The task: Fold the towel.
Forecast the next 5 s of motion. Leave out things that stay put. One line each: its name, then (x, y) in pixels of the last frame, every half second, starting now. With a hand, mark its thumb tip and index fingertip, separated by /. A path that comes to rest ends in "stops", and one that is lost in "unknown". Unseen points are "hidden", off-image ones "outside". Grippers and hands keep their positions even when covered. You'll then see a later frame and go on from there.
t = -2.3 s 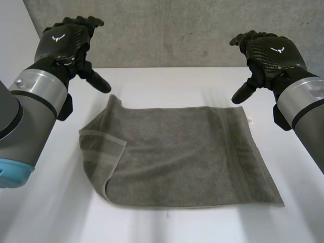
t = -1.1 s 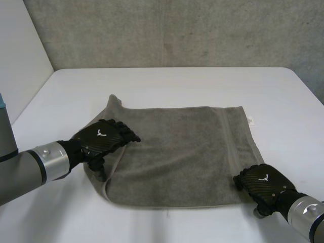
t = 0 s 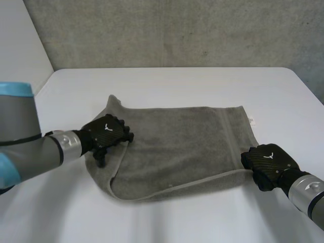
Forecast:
grey towel: (173, 150) (173, 150) (173, 150) (173, 150) (174, 149) (176, 147) (181, 146) (152, 23) (152, 114) (162, 116) (160, 86)
left hand: (101, 165)/(131, 140) (103, 164)/(132, 140) (105, 163)/(134, 140) (107, 158)/(128, 143) (103, 152)/(116, 144) (86, 140)/(96, 130) (64, 116)/(68, 103) outside (78, 101)/(82, 90) (40, 93)/(42, 80) (42, 38)/(47, 22)
right hand: (255, 176)/(246, 167) (254, 178)/(246, 168) (254, 179)/(245, 170) (254, 180)/(245, 170) (256, 175)/(247, 166) (263, 161)/(254, 153) (274, 143)/(263, 137) outside (225, 116)/(214, 107) (273, 107)/(259, 93) (275, 36)/(266, 22)

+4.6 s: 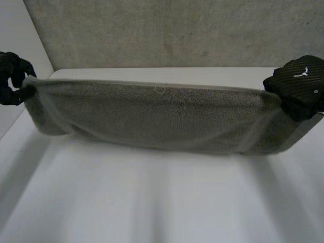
grey towel: (165, 116) (159, 78) (154, 85) (165, 122) (167, 134) (164, 135) (162, 137) (173, 138) (171, 137) (159, 144) (158, 148)
left hand: (32, 91)/(33, 77) (45, 24)/(51, 8) (52, 75)/(56, 64) (53, 106)/(58, 94) (66, 113)/(70, 102) (82, 110)/(85, 97) (83, 113)/(87, 91) (86, 124)/(91, 93) (87, 126)/(92, 93) (98, 132)/(104, 95) (106, 135)/(113, 95)
right hand: (282, 105)/(268, 90) (273, 18)/(265, 5) (244, 87)/(230, 73) (260, 113)/(247, 102) (252, 119)/(241, 110) (243, 122)/(232, 108) (253, 147)/(232, 113) (268, 153)/(260, 135) (195, 111)/(181, 99) (182, 139)/(168, 126) (190, 143)/(177, 126)

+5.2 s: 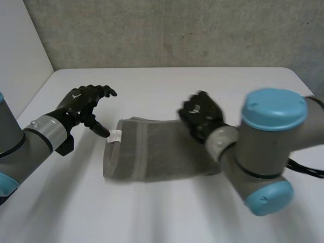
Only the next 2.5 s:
grey towel: (161, 149) (161, 149) (163, 149) (160, 152) (153, 156) (154, 159)
left hand: (107, 135)/(115, 95) (109, 136)/(118, 95) (111, 138)/(120, 97) (112, 135)/(120, 91) (126, 137)/(134, 92) (148, 150)/(156, 106)
right hand: (193, 133)/(180, 113) (222, 167)/(202, 137) (218, 174)/(203, 150) (180, 171)/(169, 157) (146, 176)/(127, 150) (179, 164)/(154, 120)

